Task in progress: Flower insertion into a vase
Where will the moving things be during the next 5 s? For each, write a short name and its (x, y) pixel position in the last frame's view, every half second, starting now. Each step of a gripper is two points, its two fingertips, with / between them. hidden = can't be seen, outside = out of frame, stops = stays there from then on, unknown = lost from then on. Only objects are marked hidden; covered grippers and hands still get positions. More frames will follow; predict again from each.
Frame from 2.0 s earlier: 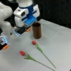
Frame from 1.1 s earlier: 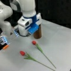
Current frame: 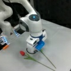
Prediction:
red tulip with narrow leaves: (43, 53) (43, 53) (43, 53) (43, 53) (43, 53) (43, 53) (43, 53) (43, 53) (44, 52) (43, 46) (42, 38)
gripper: (36, 51)/(42, 45) (37, 54)/(43, 48) (40, 57)/(46, 51) (40, 57)/(46, 51) (41, 58)/(46, 51) (41, 58)/(46, 52) (41, 58)/(46, 53) (43, 56)/(45, 54) (45, 54)/(45, 54) (45, 48)/(45, 48) (43, 39)/(43, 39)

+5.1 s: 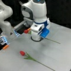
red tulip with narrow leaves: (41, 37) (39, 28) (36, 19) (32, 13) (27, 12) (25, 13) (23, 13) (23, 13) (23, 12) (24, 12) (24, 12)
gripper: (42, 38)/(43, 37) (40, 29)/(40, 29) (37, 20)/(38, 20) (34, 14)/(34, 13) (28, 13)/(29, 13) (25, 13)/(25, 13) (23, 14)/(23, 14) (24, 15)/(24, 15) (24, 14)/(25, 14) (26, 14)/(26, 14) (25, 14)/(26, 14)

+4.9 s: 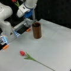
red tulip with narrow leaves: (23, 12) (25, 12) (28, 14) (31, 17) (31, 18) (32, 19) (32, 19) (32, 19) (32, 19) hidden hidden
gripper: (25, 14)/(25, 14) (26, 14)/(27, 14) (30, 17)/(30, 17) (33, 20)/(33, 20) (34, 21)/(34, 21) (33, 22)/(37, 19) (34, 20)/(41, 16) (37, 23)/(44, 18) (35, 30)/(41, 24) (29, 37)/(37, 30) (31, 47)/(38, 41)

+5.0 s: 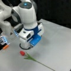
red tulip with spread leaves: (37, 61) (37, 61) (37, 61) (37, 61) (37, 61) (37, 61) (37, 61) (37, 61) (36, 57) (36, 54) (37, 46)
gripper: (31, 47)/(38, 41) (31, 54)/(38, 48) (32, 58)/(38, 51) (33, 61)/(38, 54) (33, 63)/(39, 56) (34, 65)/(40, 58) (35, 65)/(40, 58) (36, 63)/(39, 60) (38, 61)/(38, 60) (37, 54)/(37, 54) (37, 48)/(37, 47)

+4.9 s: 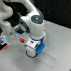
red tulip with spread leaves: (37, 49) (36, 37) (36, 28) (35, 20) (34, 13) (33, 9) (28, 8) (25, 8) (25, 9) (27, 9) (28, 10)
gripper: (37, 50)/(37, 49) (37, 38)/(37, 37) (35, 32)/(35, 32) (34, 20)/(34, 20) (35, 14)/(35, 13) (33, 10)/(33, 9) (27, 9)/(28, 9) (25, 9)/(25, 9) (26, 9)/(26, 9) (29, 10)/(29, 10) (28, 12)/(28, 11)

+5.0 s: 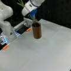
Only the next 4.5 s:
red tulip with spread leaves: (28, 10) (26, 9) (27, 12) (29, 14) (30, 16) (32, 19) (31, 20) stops
gripper: (28, 12)/(28, 11) (26, 11)/(26, 11) (26, 12)/(27, 12) (28, 15)/(29, 15) (31, 19)/(31, 18) (32, 21)/(33, 21) (32, 23)/(37, 20) (36, 23)/(42, 19) (38, 27)/(44, 22) (29, 36)/(37, 30)

